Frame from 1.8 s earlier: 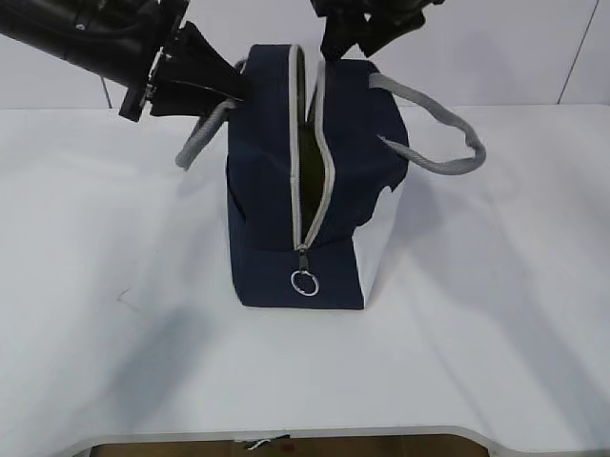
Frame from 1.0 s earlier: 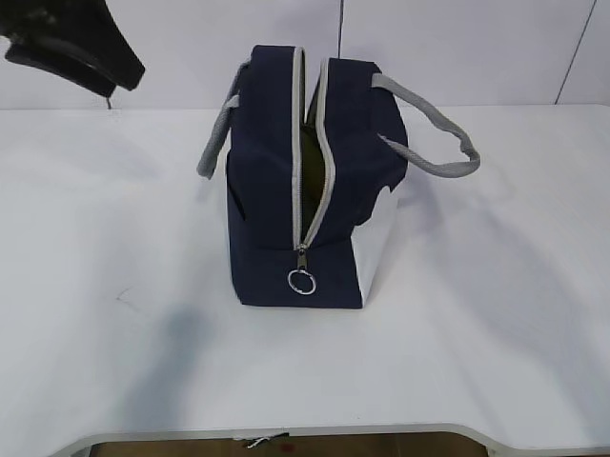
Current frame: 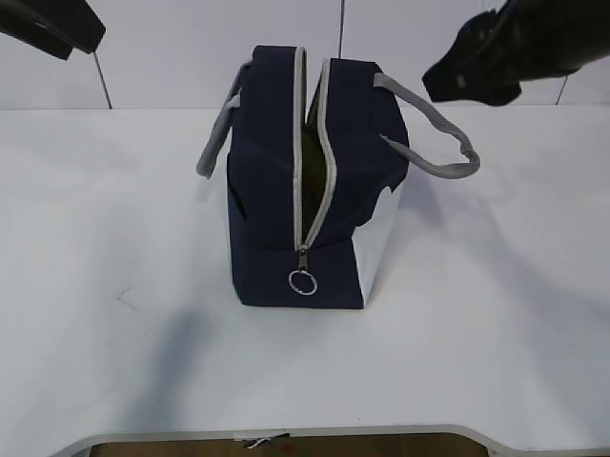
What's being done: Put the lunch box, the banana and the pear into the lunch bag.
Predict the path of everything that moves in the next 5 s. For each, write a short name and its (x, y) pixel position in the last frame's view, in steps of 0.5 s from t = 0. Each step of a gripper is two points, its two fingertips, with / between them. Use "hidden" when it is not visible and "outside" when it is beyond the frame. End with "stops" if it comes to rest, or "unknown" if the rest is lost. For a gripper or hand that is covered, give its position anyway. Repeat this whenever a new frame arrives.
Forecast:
robot's left gripper: (73, 45)/(96, 39) (76, 45)/(99, 39) (76, 45)/(99, 39) (76, 45)/(98, 40) (76, 45)/(98, 39) (79, 44)/(101, 38) (79, 44)/(101, 38) (81, 43)/(104, 36) (84, 42)/(106, 35) (92, 39)/(114, 29) (90, 34)/(112, 24)
robot's right gripper: (430, 93)/(467, 67) (418, 176)/(440, 135) (397, 227)/(434, 202) (338, 294)/(373, 263) (309, 312)/(343, 282) (294, 311)/(328, 283) (281, 311)/(313, 286) (279, 305)/(305, 286) (296, 290)/(312, 280) (291, 294)/(306, 283) (297, 292)/(299, 291)

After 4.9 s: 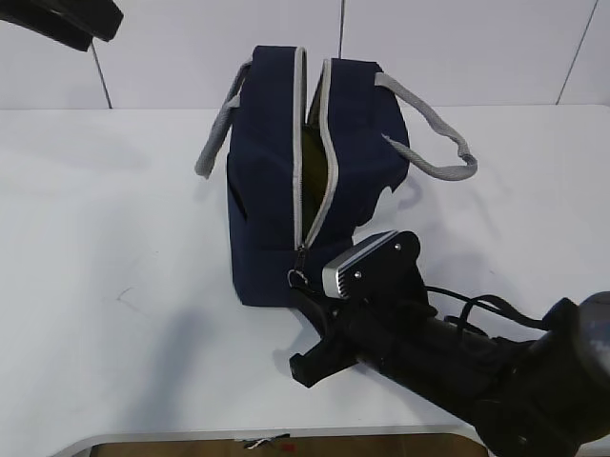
navy lunch bag: (311, 178) (311, 178) (310, 177) (308, 176) (302, 176) (299, 172) (299, 172) (299, 175) (295, 183) (288, 192) (277, 199)
robot's left gripper: (91, 35)/(113, 25) (89, 33)/(109, 24) (76, 54)/(97, 48) (70, 189)/(89, 191) (120, 220)/(135, 227) (168, 187)/(189, 198) (240, 190)/(264, 205) (252, 191)/(253, 191) (244, 209)/(245, 210) (231, 223)/(231, 224) (209, 231)/(209, 231)
robot's right gripper: (298, 295)/(299, 294) (297, 290)/(298, 289) (309, 267)/(311, 266) (301, 221)/(302, 220) (282, 134)/(284, 134) (289, 98)/(291, 97) (289, 102)/(291, 101) (288, 89)/(289, 88) (285, 58)/(287, 57) (318, 26)/(319, 25) (321, 21)/(322, 20)

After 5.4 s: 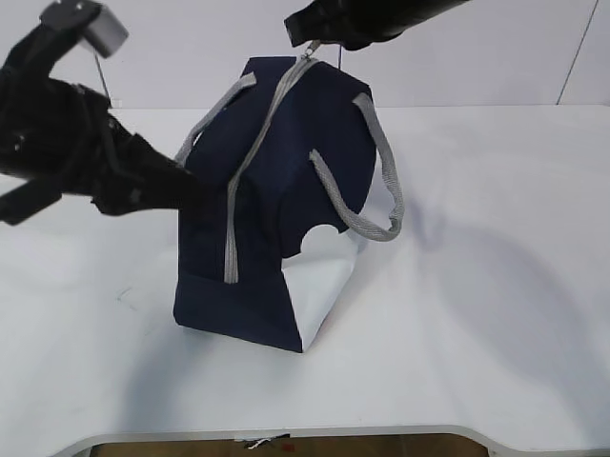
navy lunch bag: (274, 201) (271, 202) (274, 200) (264, 209) (249, 219) (228, 225) (209, 232) (207, 235) (206, 233) (206, 231) (205, 226)
robot's left gripper: (188, 179)/(207, 195) (217, 87)/(240, 99) (241, 107)/(259, 115) (250, 136)/(252, 137) (216, 162)/(217, 163) (173, 145)/(174, 146) (157, 145)/(158, 146) (150, 93)/(163, 103) (178, 48)/(197, 58) (209, 92)/(227, 99) (228, 102)/(229, 103)
robot's right gripper: (329, 33)/(330, 32) (323, 37)/(324, 36) (322, 27)/(323, 27) (322, 25)/(324, 25) (313, 50)/(315, 50) (336, 94)/(338, 94) (331, 131)/(332, 131) (331, 126)/(332, 126) (320, 110)/(321, 110) (317, 111)/(318, 111) (310, 111)/(312, 111)

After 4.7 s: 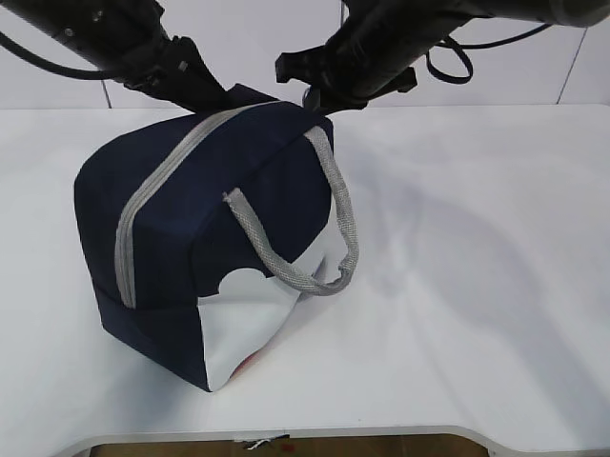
robot's left gripper: (214, 104)/(232, 111) (225, 99)/(226, 99) (220, 98)/(221, 99) (220, 98)/(221, 99) (220, 99)/(221, 99) (211, 97)/(227, 104) (144, 66)/(170, 75) outside outside outside outside
robot's right gripper: (313, 111)/(314, 111) (313, 110)/(315, 110) (327, 134)/(328, 134) (324, 147)/(325, 147) (323, 149)/(327, 149) (310, 115)/(344, 116) (347, 80)/(382, 70) (388, 38)/(428, 28) (499, 27)/(548, 20) outside/(506, 11) outside

